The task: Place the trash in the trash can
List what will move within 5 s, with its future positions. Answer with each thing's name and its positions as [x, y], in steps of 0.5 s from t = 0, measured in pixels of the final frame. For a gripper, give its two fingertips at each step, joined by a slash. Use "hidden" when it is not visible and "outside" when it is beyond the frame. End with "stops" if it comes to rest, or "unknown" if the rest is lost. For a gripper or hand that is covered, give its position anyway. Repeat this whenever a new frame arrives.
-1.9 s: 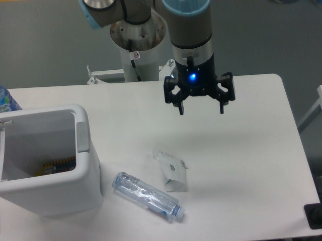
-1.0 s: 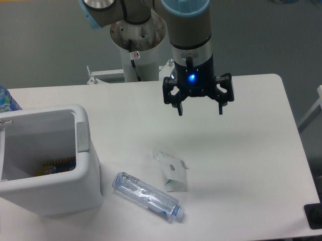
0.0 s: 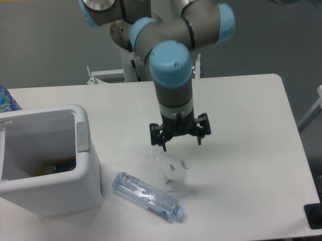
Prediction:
white plastic wrapper: [172, 171] [172, 171] [172, 171] [172, 171] [171, 170] [170, 170] [184, 168] [171, 164] [96, 162] [50, 158] [30, 156]
gripper: [197, 143]/[165, 149] [186, 159]/[158, 167] [182, 163]/[155, 170] [183, 166]/[156, 174] [178, 166]/[170, 169] [173, 163]/[173, 163] [186, 152]/[186, 152] [184, 148]/[184, 148] [107, 144]/[107, 144] [40, 136]/[40, 136] [43, 136]/[24, 130]

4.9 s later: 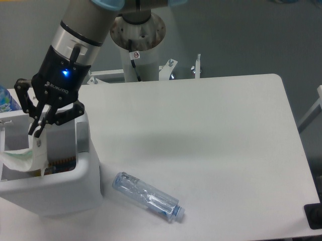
white plastic wrapper: [27, 155] [50, 163] [62, 168] stops
gripper: [39, 135]/[28, 132] [62, 138]/[17, 122] [118, 154]/[75, 156] [178, 172]/[149, 190] [190, 198]/[167, 217] [201, 201]/[181, 223] [205, 206]/[187, 229] [199, 206]/[182, 228] [192, 209]/[179, 225] [189, 212]/[179, 223] [187, 213]/[181, 221]

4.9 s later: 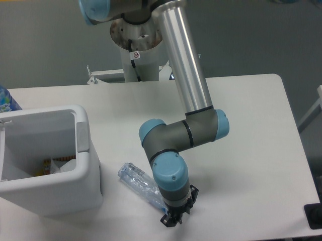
clear plastic bottle: [149, 191] [153, 193] [157, 194] [161, 197] [170, 200] [183, 201] [197, 202] [200, 190] [172, 168] [125, 144] [78, 137]
gripper: [187, 213]/[181, 221] [192, 215]/[186, 222] [193, 217]/[189, 222] [195, 218]/[193, 221] [199, 217]/[197, 220] [201, 216]/[200, 217] [240, 205]/[239, 206] [250, 184]/[249, 185] [223, 156]/[222, 157] [161, 129]/[160, 129] [97, 133]/[96, 133]

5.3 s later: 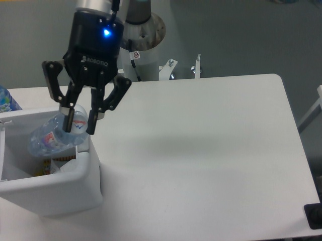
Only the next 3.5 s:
clear plastic bottle: [58, 135] [50, 135] [43, 136] [40, 144] [47, 159] [51, 168] stops
gripper: [80, 132]/[79, 132] [67, 135]/[67, 135] [54, 139]/[54, 139] [34, 150]/[34, 150] [52, 149]/[15, 141] [55, 146]/[7, 134] [132, 128]/[83, 127] [197, 100]/[154, 111]

